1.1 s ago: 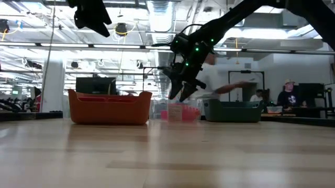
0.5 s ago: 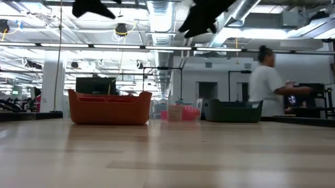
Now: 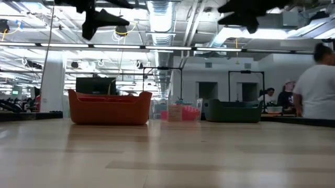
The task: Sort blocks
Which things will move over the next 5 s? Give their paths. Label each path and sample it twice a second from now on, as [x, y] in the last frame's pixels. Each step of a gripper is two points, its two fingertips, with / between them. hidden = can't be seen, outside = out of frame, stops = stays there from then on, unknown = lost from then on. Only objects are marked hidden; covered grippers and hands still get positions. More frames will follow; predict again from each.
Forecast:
robot's left gripper: [130, 21]/[133, 7] [114, 34]/[115, 26] [101, 43]/[101, 41] [95, 59]/[95, 59] [94, 65]/[94, 65] [90, 73]/[90, 73] [84, 89]/[84, 89] stops
robot's right gripper: [215, 12]/[216, 22] [243, 11]/[242, 17] [269, 31]/[268, 32] [269, 36]/[269, 37] [266, 48]/[266, 48] stops

